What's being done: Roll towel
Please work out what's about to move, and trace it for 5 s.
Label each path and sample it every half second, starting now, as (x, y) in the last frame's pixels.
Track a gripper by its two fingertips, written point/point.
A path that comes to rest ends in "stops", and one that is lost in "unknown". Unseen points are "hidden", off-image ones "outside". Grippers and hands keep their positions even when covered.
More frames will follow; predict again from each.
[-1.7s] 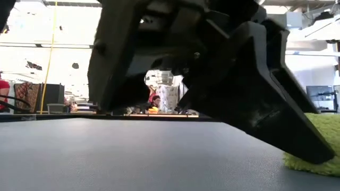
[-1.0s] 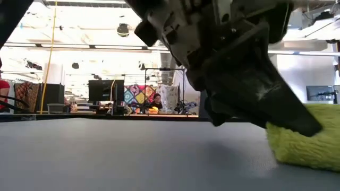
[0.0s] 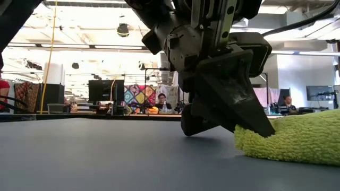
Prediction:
green towel: (295, 139) (294, 141) (293, 140) (293, 136) (301, 133) (301, 133) (304, 140) (306, 141) (302, 144) (292, 133) (289, 156)
left gripper: (270, 134)/(264, 143) (269, 134)/(263, 143) (265, 130)/(260, 144) (255, 121)/(252, 145) (280, 35)/(276, 41) (274, 80)/(283, 69) (296, 141)/(303, 118) (312, 142)/(311, 125) (309, 141)/(306, 129) (297, 108)/(285, 119) (293, 147)/(282, 152)

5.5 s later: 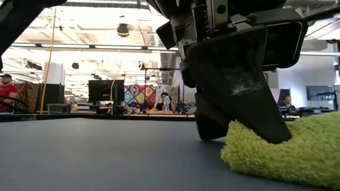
green towel: (288, 151) (288, 146) (287, 145) (286, 144) (291, 136) (295, 128) (300, 132) (303, 135) (313, 147) (306, 147) (303, 143)
left gripper: (284, 140)/(275, 150) (282, 132)/(274, 145) (280, 129)/(273, 143) (276, 120)/(275, 136) (290, 91)/(304, 98) (305, 62)/(332, 60) (294, 105)/(315, 93) (281, 123)/(303, 103) (299, 170)/(320, 129) (310, 155)/(312, 130) (307, 141)/(300, 131)

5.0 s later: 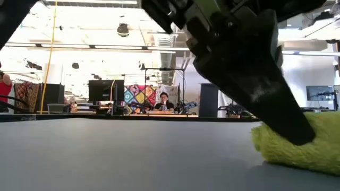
green towel: (303, 143) (298, 148) (299, 146) (299, 137) (299, 132) (299, 128) (299, 125) stops
left gripper: (307, 141)/(300, 131) (301, 143)/(289, 144) (301, 137)/(288, 144) (298, 123)/(288, 137) (275, 101)/(268, 121) (247, 77)/(243, 103) (229, 42)/(230, 68) (251, 14)/(255, 22) (237, 0)/(242, 8) outside (265, 60)/(281, 53)

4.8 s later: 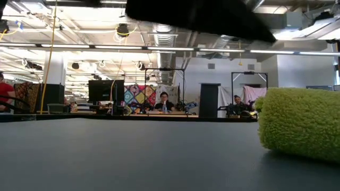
green towel: (300, 124) (300, 124) (302, 137) (301, 139) (302, 137) (303, 139) (293, 132) (281, 131) (275, 135) (275, 134) (272, 132)
left gripper: (260, 39)/(274, 39) (271, 90)/(291, 75) (279, 138)/(297, 111) (279, 139)/(292, 119) (282, 134)/(292, 119) (286, 140)/(286, 128) (267, 119)/(261, 124) (243, 112)/(236, 124) (228, 117)/(224, 128) (229, 117)/(224, 128) (227, 111)/(223, 123)

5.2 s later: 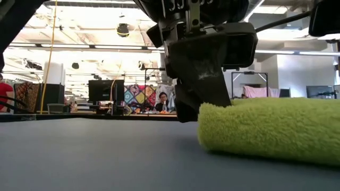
green towel: (271, 131) (266, 117) (266, 125) (259, 131) (257, 133) (257, 133) (257, 133) stops
left gripper: (226, 107)/(223, 120) (224, 75)/(218, 111) (184, 67)/(191, 101) (278, 6)/(283, 49) (321, 6)/(317, 44) (339, 21)/(335, 59) (333, 44)/(325, 76) (324, 83)/(314, 100) (315, 121)/(303, 124) (301, 147)/(290, 139) (279, 154)/(274, 141)

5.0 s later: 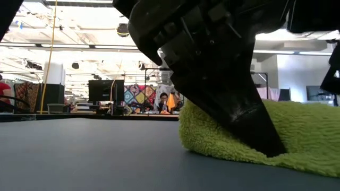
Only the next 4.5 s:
green towel: (258, 136) (235, 122) (175, 110) (90, 99) (55, 102) (53, 112) stops
left gripper: (279, 154)/(274, 141) (226, 131)/(228, 122) (162, 115)/(161, 109) (90, 103)/(80, 101) (62, 105)/(46, 103) (62, 116)/(43, 112) (63, 114)/(33, 111) (80, 94)/(58, 100) (95, 86)/(83, 96) (91, 110)/(90, 115)

